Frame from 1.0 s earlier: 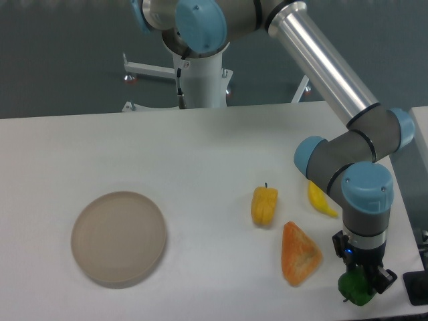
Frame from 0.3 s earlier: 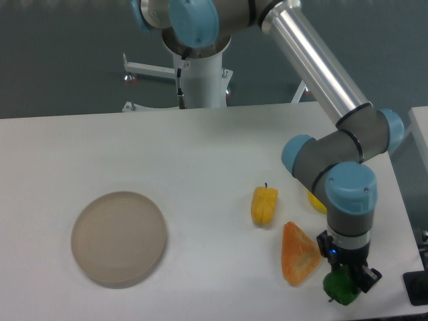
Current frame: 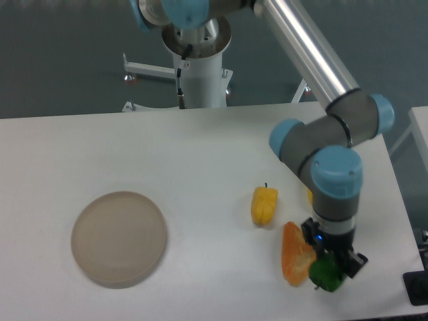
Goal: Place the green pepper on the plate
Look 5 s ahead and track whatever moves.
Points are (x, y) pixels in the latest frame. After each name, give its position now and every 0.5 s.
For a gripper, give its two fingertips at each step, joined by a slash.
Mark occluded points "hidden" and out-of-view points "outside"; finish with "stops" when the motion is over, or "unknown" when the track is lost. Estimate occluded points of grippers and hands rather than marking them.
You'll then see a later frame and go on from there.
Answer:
green pepper: (328, 272) (269, 237) (191, 228) (161, 231) (132, 234) (116, 235) (115, 235) (116, 235) stops
gripper: (338, 272)/(327, 263) (280, 233)/(268, 227) (195, 225)/(183, 221) (142, 231)/(129, 229) (123, 235)/(111, 232) (122, 234)/(111, 229) (122, 234)/(110, 229) (130, 236)/(100, 223) (134, 231)/(100, 217) (209, 230)/(173, 218) (281, 230)/(243, 215)

